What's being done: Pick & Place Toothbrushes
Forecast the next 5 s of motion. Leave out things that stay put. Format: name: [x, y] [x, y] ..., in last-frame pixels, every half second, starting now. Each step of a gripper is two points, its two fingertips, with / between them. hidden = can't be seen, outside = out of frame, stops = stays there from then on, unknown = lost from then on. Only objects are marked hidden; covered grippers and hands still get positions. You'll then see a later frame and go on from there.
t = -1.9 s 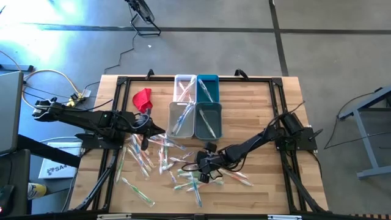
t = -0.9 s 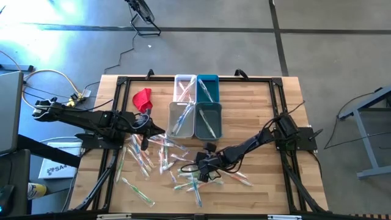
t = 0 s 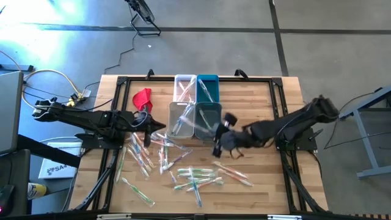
purple wrapped toothbrush: [197, 126] [203, 89] [201, 79] [202, 81] [204, 84] [205, 86] stops
robot's right gripper: [208, 131]/[208, 130] [211, 95]/[211, 95] [207, 86]/[207, 85] [211, 87]/[211, 87] [210, 89]/[210, 89] [211, 90]/[213, 89] [208, 92]/[212, 90] [207, 84]/[210, 83] [212, 104]/[212, 103] [211, 122]/[211, 122] [213, 138]/[213, 138]

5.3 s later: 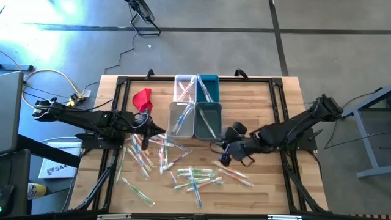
robot's left gripper: [165, 131]/[165, 131] [172, 136]/[172, 136] [178, 147]/[178, 147] [181, 154]/[181, 154] [186, 161]/[186, 161] [192, 165]/[192, 165] [196, 171]/[191, 175] [194, 175]/[190, 179] [194, 175]/[189, 179] [190, 179]/[190, 180] [192, 179]/[191, 179]
robot's right gripper: [217, 142]/[217, 142] [232, 142]/[232, 142] [224, 144]/[224, 144] [230, 139]/[230, 139] [233, 137]/[233, 137] stops

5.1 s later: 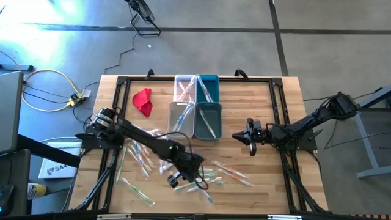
blue wrapped toothbrush: [200, 188] [215, 178] [211, 149] [199, 142] [187, 135] [175, 129] [178, 111] [181, 100] [181, 99] [180, 109] [181, 111]
robot's left gripper: [192, 179]/[192, 179] [206, 170]/[206, 170] [202, 148]/[202, 148] [190, 140]/[190, 140] [169, 145]/[169, 145] [167, 135]/[167, 135] [169, 118]/[169, 118] [171, 106]/[171, 106] [172, 112]/[172, 112] [173, 118]/[173, 118] [175, 120]/[175, 120]

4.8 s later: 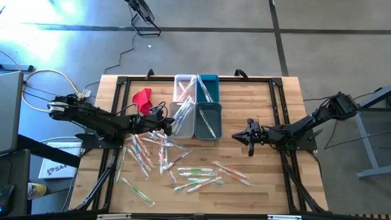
robot's left gripper: [174, 120]/[175, 120] [175, 121]/[176, 121] [175, 120]/[177, 122] [179, 121]/[180, 124] [180, 126]/[181, 128] [176, 132]/[176, 132] [170, 144]/[170, 145] [169, 147]/[169, 147] [170, 146]/[170, 147] [169, 145]/[169, 145] [168, 143]/[168, 143]
robot's right gripper: [232, 136]/[232, 136] [232, 136]/[232, 136] [232, 136]/[232, 136] [232, 137]/[232, 136] [232, 138]/[232, 138] [232, 137]/[232, 137] [232, 137]/[232, 137] [232, 138]/[232, 138] [232, 138]/[232, 138] [224, 143]/[224, 143] [208, 153]/[208, 153]

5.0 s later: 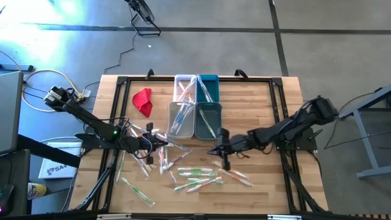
green wrapped toothbrush: [195, 170] [195, 170] [195, 170] [195, 170] [195, 169] [195, 167] [192, 164] [193, 143] [202, 114] [207, 112] [205, 115]
robot's right gripper: [208, 153]/[208, 153] [195, 165]/[195, 165] [196, 165]/[196, 164] [198, 169]/[198, 165] [200, 171]/[199, 167] [200, 169]/[199, 167] [198, 168]/[198, 167] [200, 143]/[200, 143] [209, 117]/[210, 116] [212, 115]/[212, 114] [209, 118]/[209, 117]

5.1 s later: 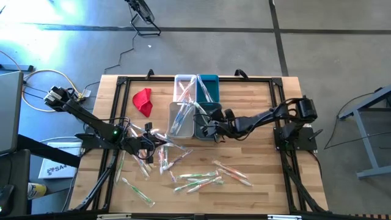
robot's right gripper: [209, 118]/[209, 118] [210, 120]/[211, 119] [207, 119]/[211, 117] [199, 139]/[200, 135] [200, 146]/[200, 142] [200, 148]/[201, 144] [204, 160]/[204, 156] [210, 163]/[210, 162] [216, 159]/[216, 159] [218, 157]/[218, 157] [219, 157]/[220, 157]

